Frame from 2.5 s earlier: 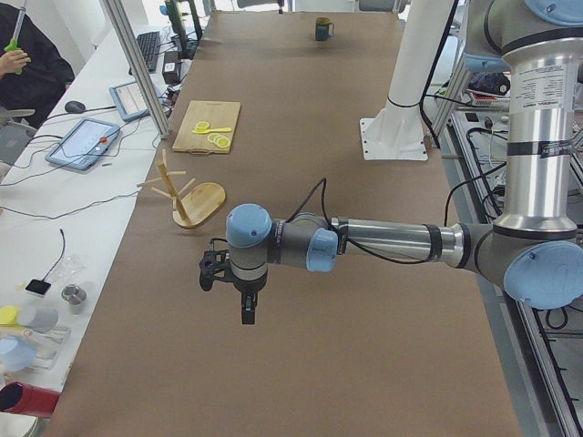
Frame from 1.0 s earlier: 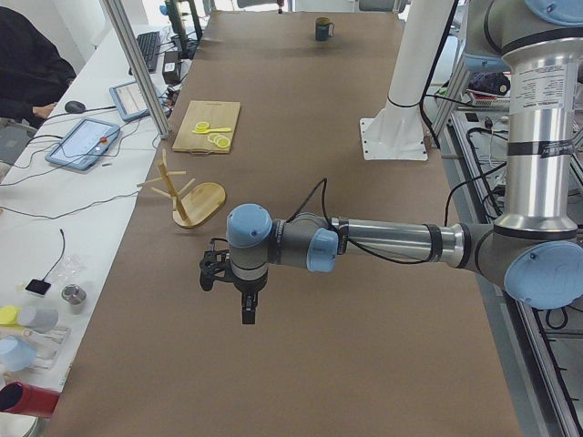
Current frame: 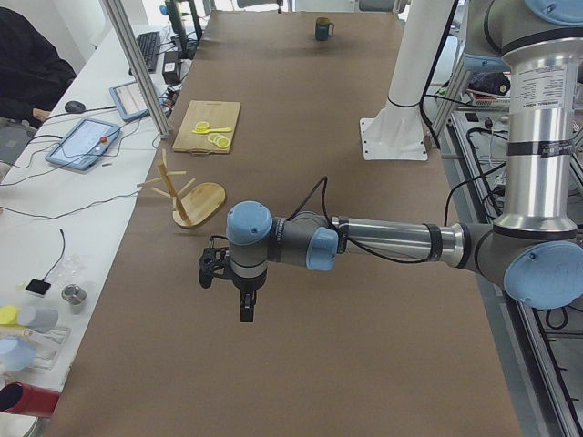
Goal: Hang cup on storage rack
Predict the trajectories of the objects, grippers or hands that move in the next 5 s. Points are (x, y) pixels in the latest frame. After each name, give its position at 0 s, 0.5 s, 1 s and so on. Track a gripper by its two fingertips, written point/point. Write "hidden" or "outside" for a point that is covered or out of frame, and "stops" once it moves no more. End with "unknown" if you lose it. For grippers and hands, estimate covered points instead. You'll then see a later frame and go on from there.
robot's left gripper: (248, 317)/(251, 284) (243, 313)/(247, 281) (229, 300)/(236, 269) (228, 298)/(236, 268) (228, 298)/(236, 268) (229, 299)/(237, 269) stops
robot's right gripper: (280, 12)/(282, 6) (279, 12)/(281, 6) (279, 12)/(282, 6) (287, 6)/(289, 1) (307, 7)/(309, 2) (315, 9)/(317, 3) (319, 12)/(320, 5) (321, 14)/(321, 9) (323, 18)/(323, 13) (323, 20)/(324, 15) (321, 22)/(322, 19)

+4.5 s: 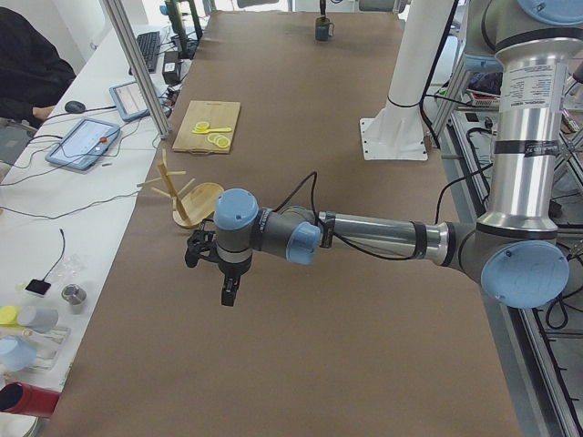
dark blue mug with yellow interior: (323, 29) (320, 28) (316, 26) (307, 17) (292, 14) (274, 28) (272, 66) (270, 104) (272, 124) (279, 131) (282, 130)
robot's left gripper: (230, 301)/(238, 271) (231, 303)/(238, 272) (231, 303)/(238, 272) (231, 303)/(238, 272) (231, 303)/(239, 272) (231, 307)/(238, 276) (232, 312)/(239, 281) (230, 318)/(238, 287) stops
robot's right gripper: (323, 20)/(324, 16) (321, 22)/(322, 19) (317, 20)/(317, 20) (309, 10)/(309, 10) outside (278, 22)/(279, 22) (279, 71)/(280, 71) (276, 108)/(277, 107) (278, 119)/(279, 119) (285, 124)/(286, 124) (286, 119)/(290, 117)

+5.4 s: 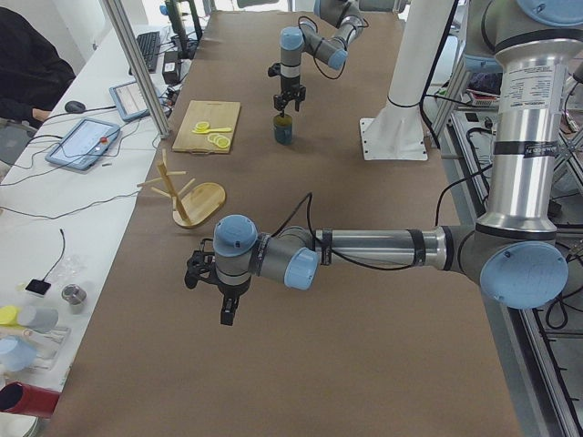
dark blue mug with yellow interior: (283, 129) (283, 129) (283, 129) (283, 129) (283, 129) (283, 129) (283, 128) (282, 124) (281, 120) (263, 110) (239, 97)
robot's left gripper: (229, 318)/(237, 287) (218, 288)/(229, 260) (215, 223)/(234, 204) (238, 176)/(257, 163) (268, 150)/(284, 139) (283, 145)/(300, 134) (283, 140)/(299, 130) (283, 138)/(295, 131) (286, 132)/(289, 130) (282, 111)/(285, 107) (254, 104)/(256, 99)
robot's right gripper: (282, 117)/(294, 112) (279, 93)/(291, 86) (274, 76)/(283, 69) (268, 67)/(276, 59) (264, 66)/(271, 57) (262, 68)/(269, 59) (262, 68)/(269, 60) (262, 68)/(269, 60) (262, 68)/(268, 60) (260, 65)/(267, 57) (259, 64)/(265, 56)

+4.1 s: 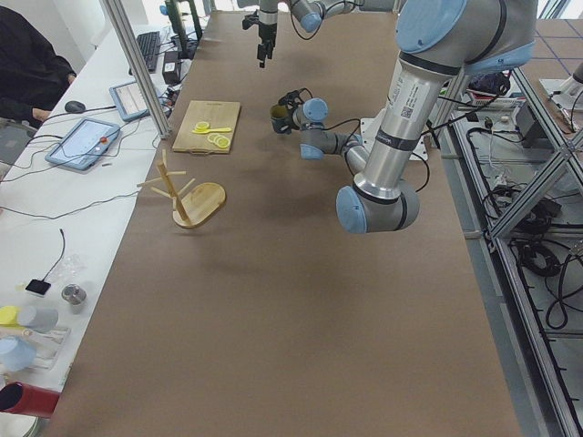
dark blue mug with yellow interior: (281, 119) (257, 107) (232, 96) (207, 110) (187, 121) (175, 127) (162, 133) (159, 135) (157, 136) (157, 138) (162, 141)
robot's left gripper: (285, 128)/(288, 125) (277, 107)/(280, 103) (244, 104)/(246, 99) (220, 109)/(220, 103) (204, 125)/(202, 120) (185, 127)/(183, 122) (178, 129)/(175, 123) (174, 131)/(170, 127) (171, 129)/(167, 126) (171, 132)/(166, 129) (180, 137)/(175, 135)
robot's right gripper: (261, 68)/(268, 60) (259, 65)/(266, 57) (258, 63)/(265, 55) (257, 54)/(260, 46) stops

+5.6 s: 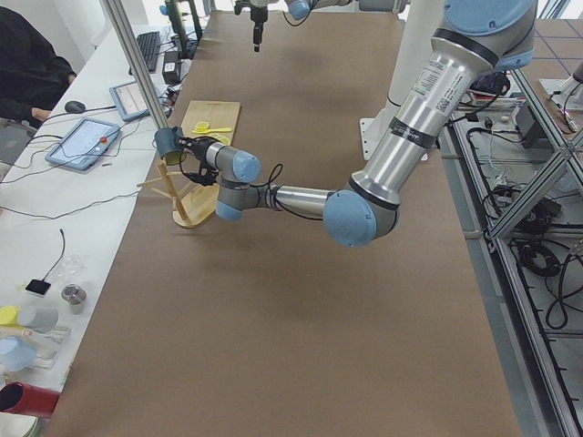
robot's left gripper: (182, 140)/(177, 138) (183, 143)/(178, 142) (185, 148)/(180, 147) (185, 149)/(180, 148) (184, 150)/(179, 149) (184, 153)/(175, 151) (188, 154)/(165, 149) (192, 163)/(166, 156) (207, 181)/(186, 162) (183, 222)/(177, 186) (146, 259)/(156, 224)
robot's right gripper: (256, 52)/(259, 43) (256, 52)/(259, 43) (256, 52)/(259, 43) (256, 52)/(259, 43) (256, 52)/(259, 44) (256, 52)/(258, 44) (256, 52)/(258, 43) (256, 52)/(258, 43) (257, 50)/(260, 42) (256, 40)/(260, 31) (259, 21)/(261, 11)

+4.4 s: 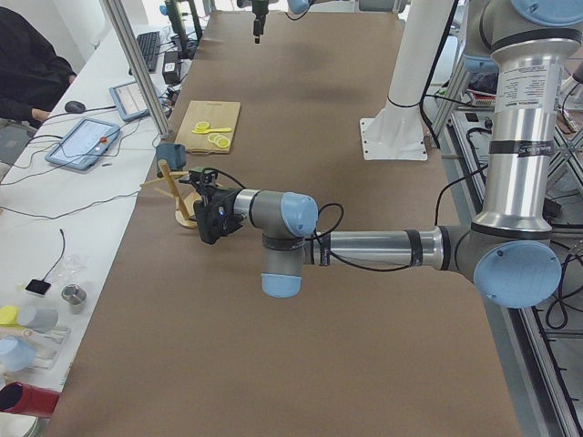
robot's left gripper: (190, 216)/(182, 181) (149, 250)/(156, 213) (158, 299)/(172, 267) (178, 321)/(192, 288) (197, 311)/(207, 279) (205, 316)/(214, 284) (210, 324)/(219, 291) stops
robot's right gripper: (257, 43)/(260, 35) (257, 23)/(260, 14) (267, 14)/(270, 4) (278, 12)/(282, 2) (280, 15)/(284, 8) (280, 15)/(284, 10) (279, 15)/(283, 9) stops

